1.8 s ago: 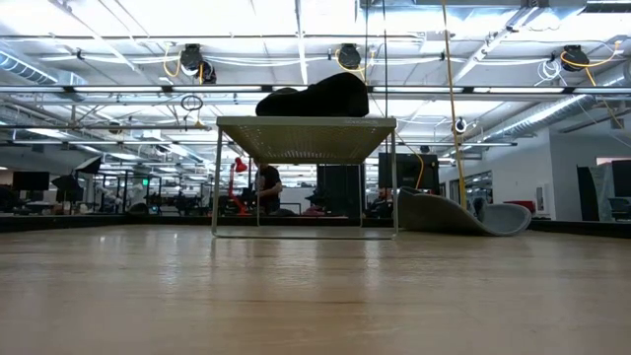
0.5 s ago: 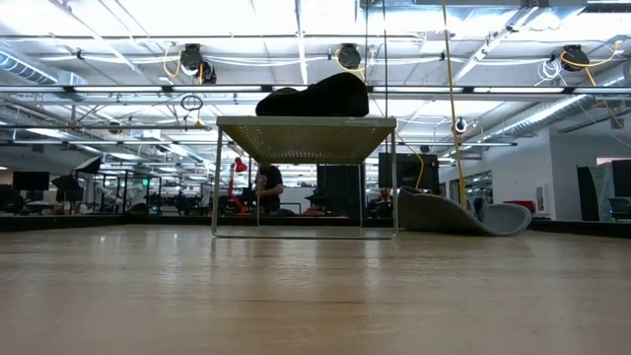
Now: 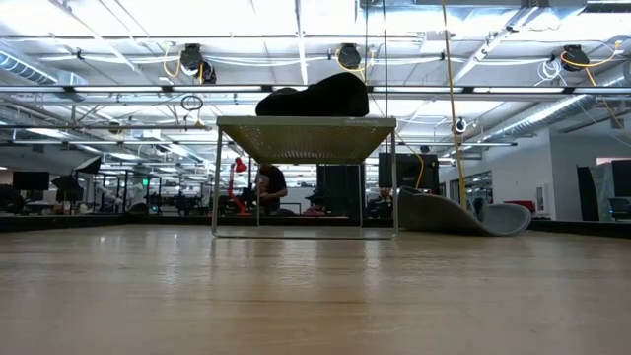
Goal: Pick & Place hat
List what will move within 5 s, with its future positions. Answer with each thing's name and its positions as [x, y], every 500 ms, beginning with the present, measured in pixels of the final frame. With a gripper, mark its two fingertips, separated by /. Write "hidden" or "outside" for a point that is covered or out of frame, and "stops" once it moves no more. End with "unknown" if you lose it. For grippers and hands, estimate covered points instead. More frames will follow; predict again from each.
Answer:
dark gray baseball cap: hidden hidden hidden hidden hidden hidden hidden [266, 0] hidden [185, 0] [195, 0]

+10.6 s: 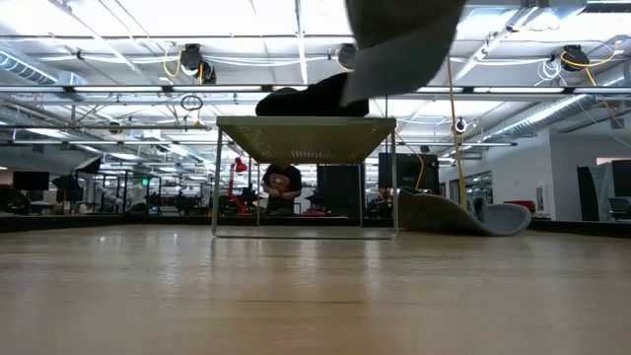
dark gray baseball cap: [404, 30] [365, 49] [325, 69] [320, 76] [315, 83] [311, 90] [309, 97] stops
robot's right gripper: outside outside [324, 29]/[324, 29] [321, 66]/[320, 66] [305, 54]/[305, 53] [316, 67]/[316, 66] [320, 97]/[319, 95] [321, 86]/[317, 79] [331, 63]/[330, 57] [392, 40]/[401, 38] [437, 58]/[454, 64]

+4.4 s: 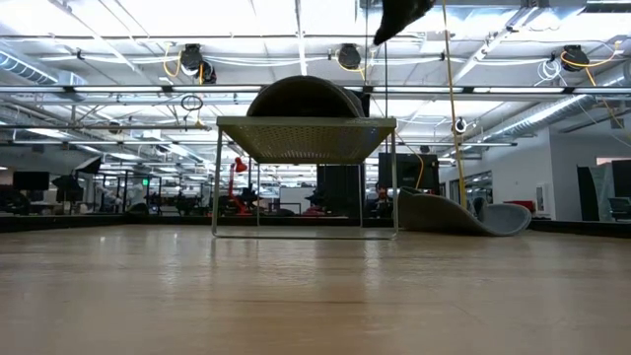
gray baseball cap: [459, 212] [459, 212] [459, 212] [459, 212] [459, 212] [458, 213] [458, 209] [460, 173] [441, 98] [419, 32] [412, 2]
robot's right gripper: [380, 42]/[387, 39] [431, 53]/[446, 59] [446, 115]/[460, 114] [447, 182]/[459, 179] [445, 193]/[455, 186] [447, 209]/[456, 201] [465, 203]/[465, 203] [483, 152]/[483, 152] [472, 75]/[472, 75] outside outside

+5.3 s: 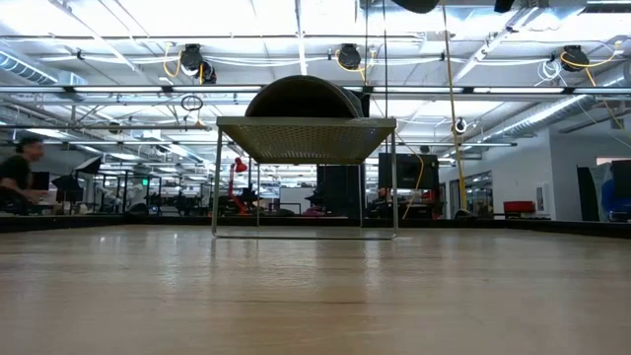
gray baseball cap: [415, 0] hidden hidden hidden hidden hidden hidden hidden hidden [282, 0] [274, 1]

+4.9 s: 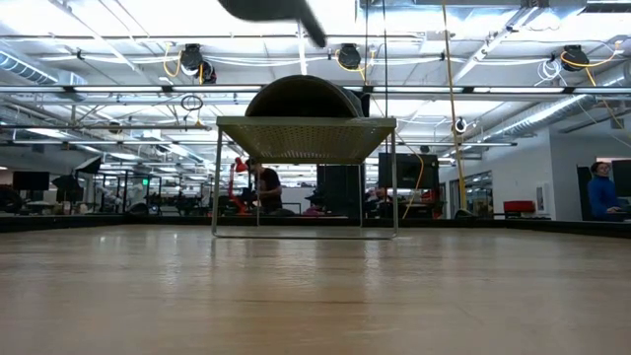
gray baseball cap: [268, 0] [296, 6] [280, 26] [295, 50] [304, 65] [305, 74] [307, 82] [308, 88] stops
robot's left gripper: outside outside outside [302, 10]/[302, 10] [312, 39]/[312, 39] [323, 58]/[323, 58] [322, 89]/[322, 89] [322, 101]/[322, 102] [317, 101]/[318, 104] [310, 56]/[315, 55] [286, 11]/outside

